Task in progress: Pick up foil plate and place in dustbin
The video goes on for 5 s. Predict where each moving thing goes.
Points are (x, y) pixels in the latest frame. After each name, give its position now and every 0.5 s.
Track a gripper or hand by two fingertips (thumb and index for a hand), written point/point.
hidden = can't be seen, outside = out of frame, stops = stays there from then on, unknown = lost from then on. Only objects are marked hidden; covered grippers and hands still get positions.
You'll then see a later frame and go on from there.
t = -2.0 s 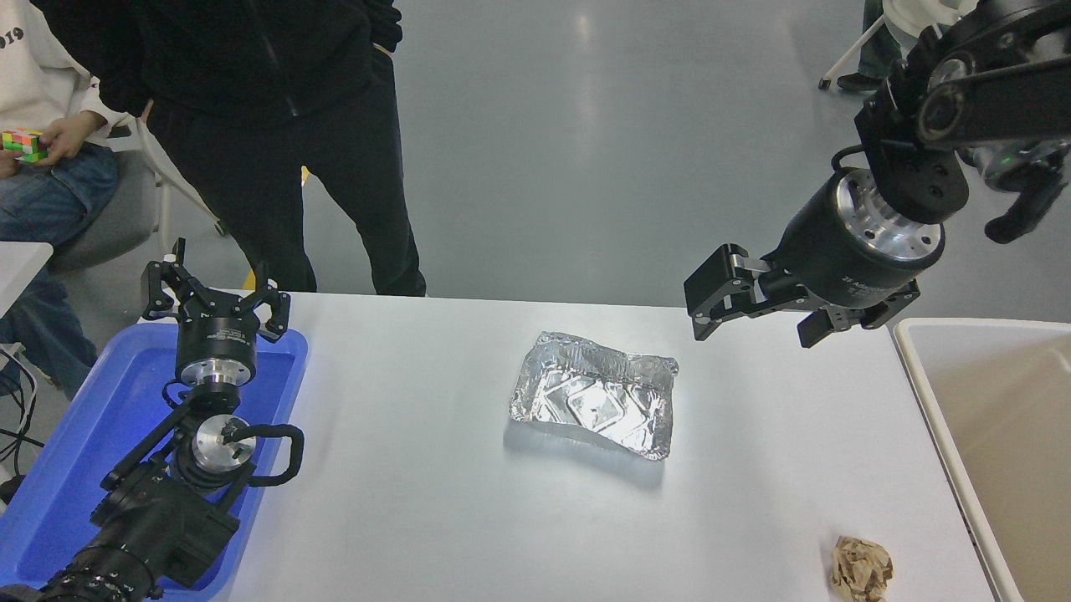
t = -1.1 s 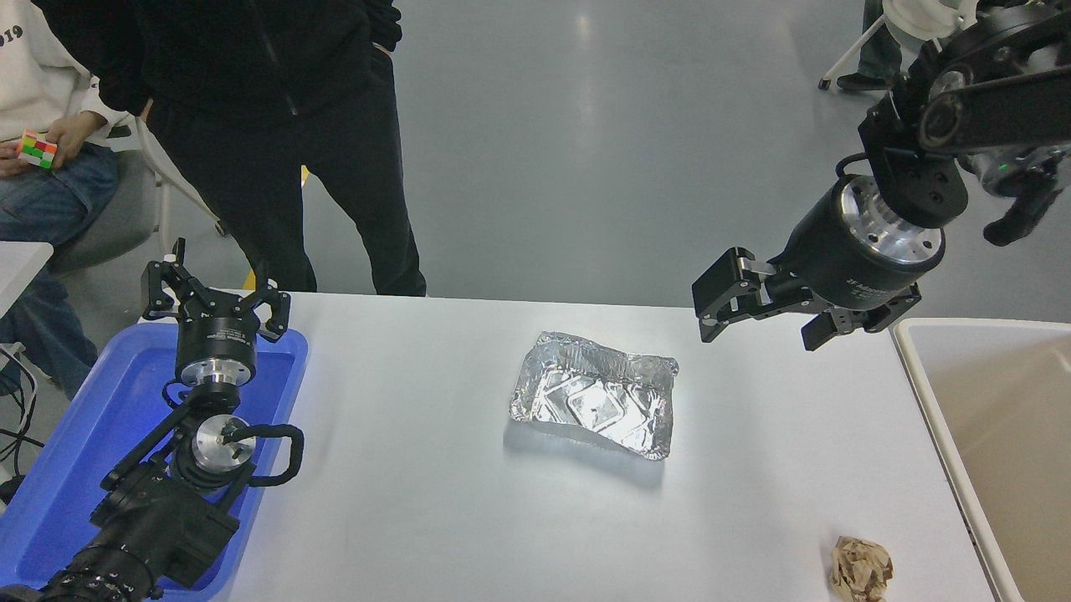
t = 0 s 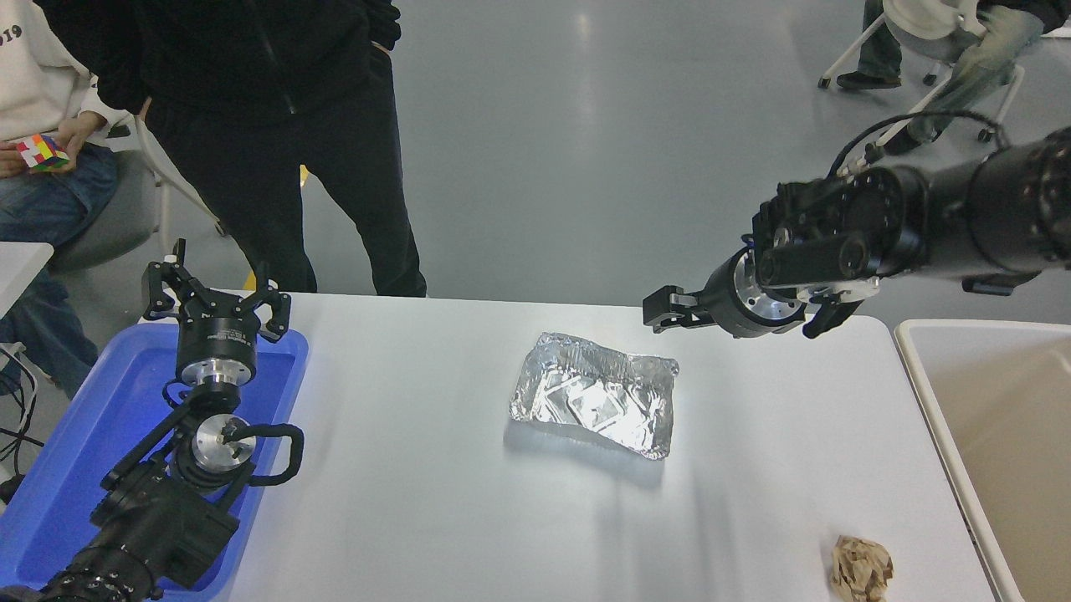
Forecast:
foil plate: (594, 395) (594, 395) (594, 395) (594, 395) (594, 395) (594, 395) (594, 395) (594, 395) (604, 395) (598, 383) (576, 370)
right hand: (55, 137)/(59, 164) (50, 135)/(42, 161) (43, 132)/(39, 161) (35, 126)/(42, 157) (43, 131)/(35, 159) (39, 133)/(44, 157) (35, 131)/(45, 159) (37, 130)/(42, 167) (37, 129)/(42, 167) (35, 129)/(40, 160) (32, 127)/(33, 155)
robot's right gripper: (667, 320)/(741, 326) (647, 344)/(714, 354) (667, 366)/(729, 380) (672, 379)/(732, 396) (655, 376)/(713, 396) (649, 395)/(707, 416) (655, 406)/(709, 425) (665, 407)/(696, 418) (673, 407)/(683, 410) (676, 404)/(676, 404) (655, 383)/(655, 383)

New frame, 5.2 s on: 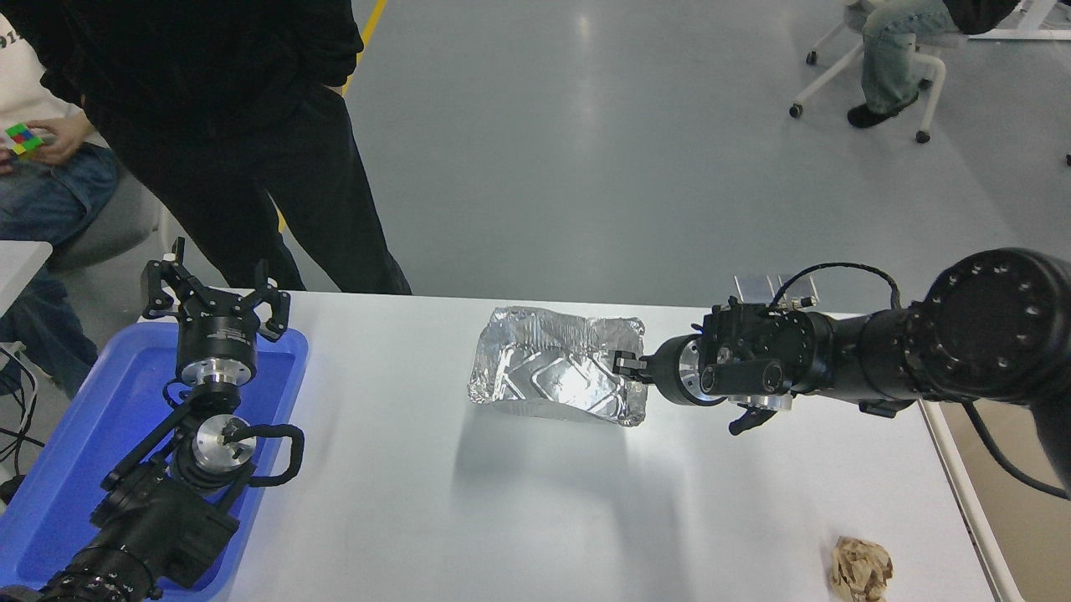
foil plate: (559, 363) (562, 312) (616, 218) (658, 178) (741, 129) (798, 94) hidden hidden (1057, 383) (1041, 455) hidden
robot's right gripper: (638, 373)/(638, 373) (653, 305)/(653, 305) (708, 225)/(708, 225) (757, 188)/(757, 188) (795, 170)/(795, 170) outside outside outside outside outside outside

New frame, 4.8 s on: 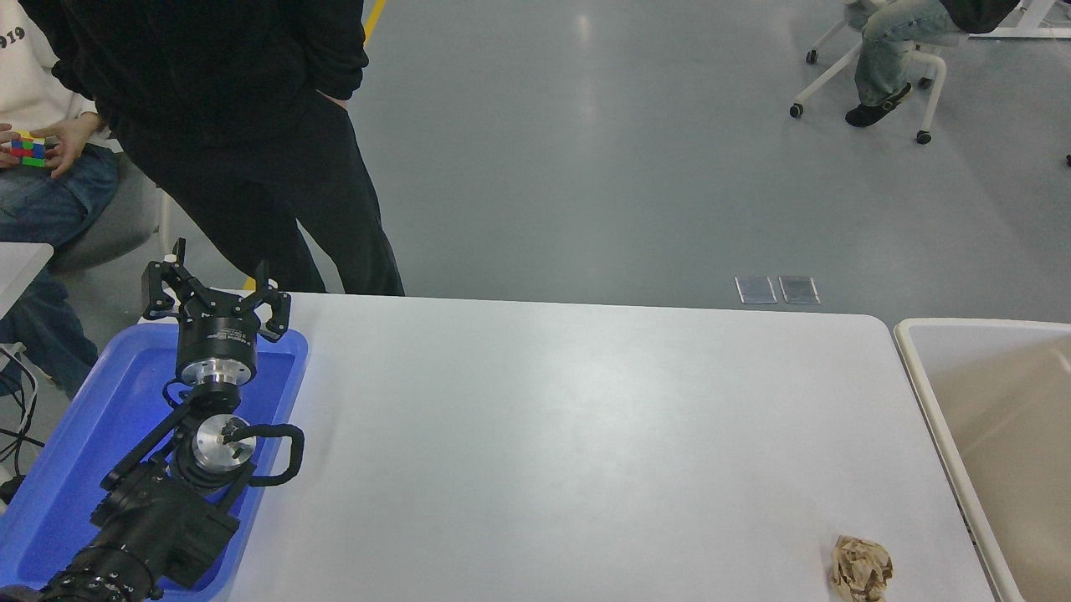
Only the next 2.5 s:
robot's right gripper: outside outside (994, 259)/(1028, 321) (933, 262)/(994, 308) (840, 245)/(920, 261) (777, 278)/(862, 273)

